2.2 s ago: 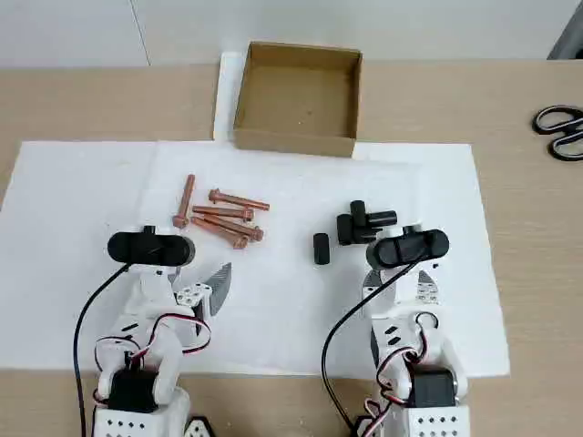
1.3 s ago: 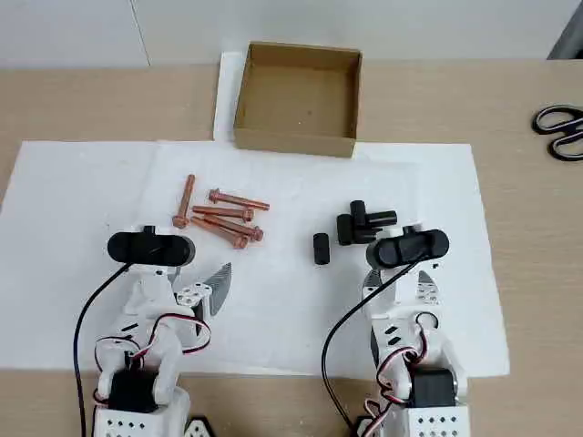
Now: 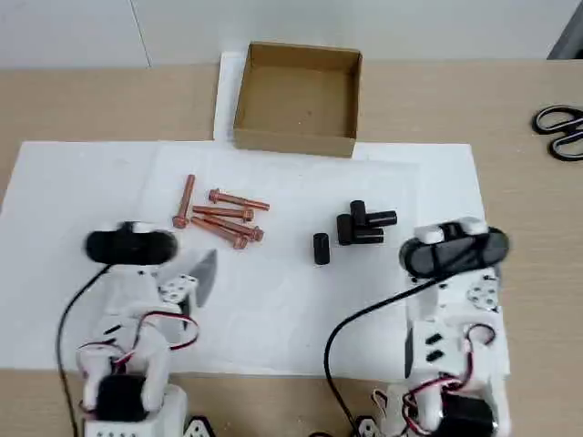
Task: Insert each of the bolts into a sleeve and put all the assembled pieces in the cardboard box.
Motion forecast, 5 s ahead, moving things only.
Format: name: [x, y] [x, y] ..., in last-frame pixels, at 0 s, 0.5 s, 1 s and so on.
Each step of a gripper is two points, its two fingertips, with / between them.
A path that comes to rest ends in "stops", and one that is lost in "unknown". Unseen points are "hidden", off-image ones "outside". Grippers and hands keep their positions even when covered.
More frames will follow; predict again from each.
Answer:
black sleeve: [322, 249] [322, 249] [322, 249] [322, 249] [322, 249] [322, 249] [322, 249] [327, 241] [334, 230] stops
left gripper: [162, 248]/[216, 249] [109, 215]/[174, 213] [115, 223]/[178, 221] [121, 231]/[182, 230] [123, 234]/[183, 233] [123, 234]/[183, 233] [132, 237]/[190, 237] [170, 214]/[222, 218] [211, 184]/[257, 188] [214, 195]/[247, 188] [229, 188]/[241, 182]
right gripper: [417, 246]/[455, 246] [394, 202]/[428, 196] [355, 220]/[389, 212] [317, 237]/[350, 228] [294, 246]/[327, 235] [296, 256]/[328, 244] [308, 256]/[331, 247] [317, 243]/[336, 237] [323, 231]/[343, 226] stops

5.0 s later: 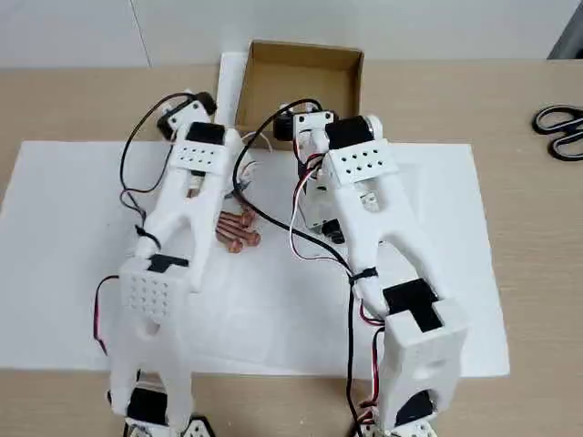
copper bolt: [239, 189] [256, 169] [271, 123] [289, 121] [299, 140] [308, 159] [317, 176] [322, 189] [331, 217] [330, 239] [331, 200]
left gripper: [229, 188]/[241, 182] [248, 156]/[261, 153] [264, 115]/[281, 114] [281, 120]/[301, 120] [292, 137]/[311, 137] [303, 154]/[320, 154] [312, 170]/[328, 171] [316, 185]/[333, 186] [321, 211]/[346, 215] [272, 221]/[321, 226] [164, 213]/[241, 216]
right gripper: [323, 231]/[343, 226] [335, 209]/[355, 204] [350, 189]/[370, 184] [359, 206]/[378, 199] [344, 220]/[364, 213] [329, 234]/[349, 227] [321, 242]/[340, 236] [322, 242]/[341, 236] [323, 242]/[342, 236] [321, 242]/[340, 236] [322, 206]/[342, 200]

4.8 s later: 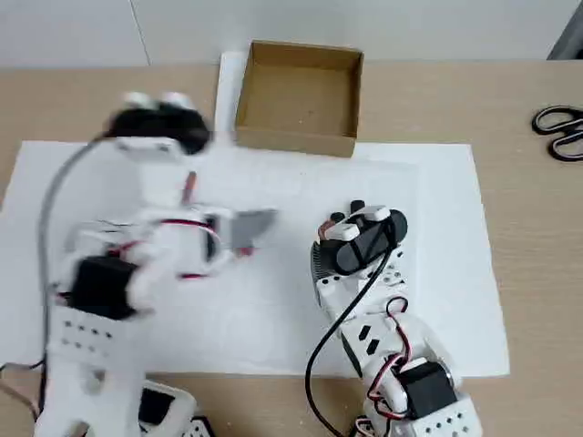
cardboard box: [300, 97] [300, 97] [300, 97] [300, 97] [300, 97] [302, 95] [306, 92] [311, 88] stops
copper bolt: [329, 239] [333, 161] hidden hidden hidden hidden hidden hidden [353, 96] stops
left gripper: [205, 206]/[276, 213] [123, 223]/[206, 223] [123, 232]/[205, 237] [123, 232]/[205, 237] [123, 232]/[205, 237] [124, 232]/[206, 237] [130, 234]/[212, 240] [136, 235]/[218, 243] [149, 238]/[231, 246] [166, 241]/[242, 251] [190, 246]/[263, 260]
right gripper: [318, 242]/[338, 236] [329, 154]/[347, 148] [335, 88]/[352, 84] [331, 88]/[348, 84] [330, 91]/[351, 86] [332, 90]/[362, 85] [347, 79]/[379, 74] [363, 68]/[396, 63] [396, 59]/[431, 56] [382, 117]/[418, 115] [355, 187]/[389, 182]

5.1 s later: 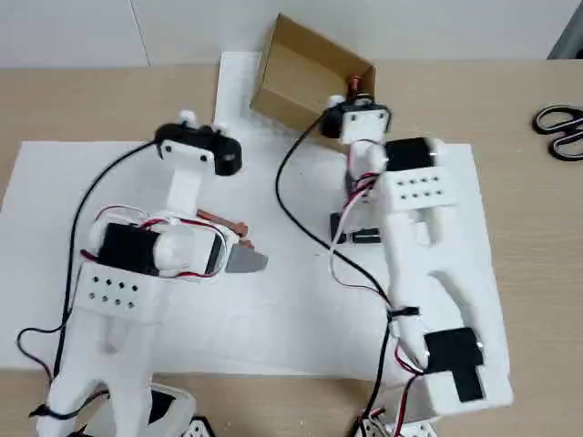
left gripper: [196, 248]/[268, 262] [198, 257]/[267, 274] [198, 257]/[267, 274] [183, 246]/[253, 256] [159, 228]/[230, 227] [161, 216]/[216, 215] [163, 204]/[202, 203] [164, 198]/[190, 198] [164, 200]/[181, 205] [164, 202]/[172, 211] [176, 219]/[200, 225]
right gripper: [351, 200]/[383, 195] [318, 226]/[350, 217] [321, 236]/[345, 228] [322, 223]/[341, 217] [316, 202]/[335, 196] [313, 204]/[332, 197] [310, 206]/[329, 199] [311, 205]/[330, 198] [318, 197]/[337, 191] [325, 189]/[344, 184] [331, 189]/[351, 184]

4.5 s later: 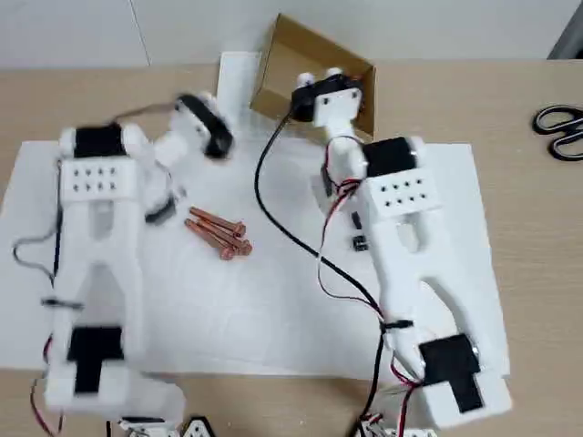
copper bolt: hidden hidden hidden [222, 274] [222, 274] [221, 276] [218, 284] [208, 277] [170, 225] [161, 166] [201, 136]
left gripper: [164, 202]/[172, 211] [176, 219]/[200, 225] [189, 235]/[227, 239] [195, 251]/[246, 245] [182, 265]/[228, 233] [188, 287]/[222, 261] [195, 283]/[214, 267] [195, 267]/[209, 259] [162, 208]/[177, 207] [154, 153]/[173, 152] [193, 125]/[213, 125]
right gripper: [325, 189]/[344, 184] [331, 189]/[351, 184] [338, 189]/[357, 184] [343, 189]/[363, 184] [343, 189]/[363, 184] [343, 189]/[363, 184] [343, 189]/[363, 184] [343, 189]/[363, 184] [354, 178]/[375, 172] [355, 203]/[376, 196] [322, 223]/[342, 216]

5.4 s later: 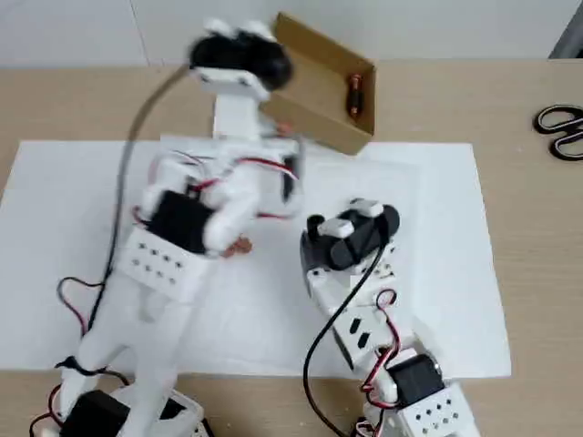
copper bolt: [283, 153] [319, 173] [307, 180] [312, 183] [316, 187] [314, 222] [313, 239] [331, 159] hidden hidden hidden
black sleeve: [316, 229] [317, 243] [318, 238] [321, 240] [323, 242] [317, 244] [314, 244] hidden hidden hidden hidden
left gripper: [276, 146]/[295, 147] [311, 166]/[329, 167] [299, 169]/[317, 171] [303, 173]/[322, 175] [308, 177]/[326, 178] [299, 210]/[329, 214] [237, 202]/[310, 205] [167, 202]/[238, 203] [139, 226]/[214, 218] [133, 228]/[207, 221] [129, 229]/[202, 223]
right gripper: [306, 234]/[326, 228] [306, 244]/[326, 238] [308, 244]/[328, 238] [309, 244]/[329, 238] [311, 245]/[331, 239] [307, 246]/[327, 240] [304, 246]/[324, 239] [322, 170]/[341, 164] [315, 84]/[332, 78] [281, 92]/[298, 86] [261, 97]/[278, 91]

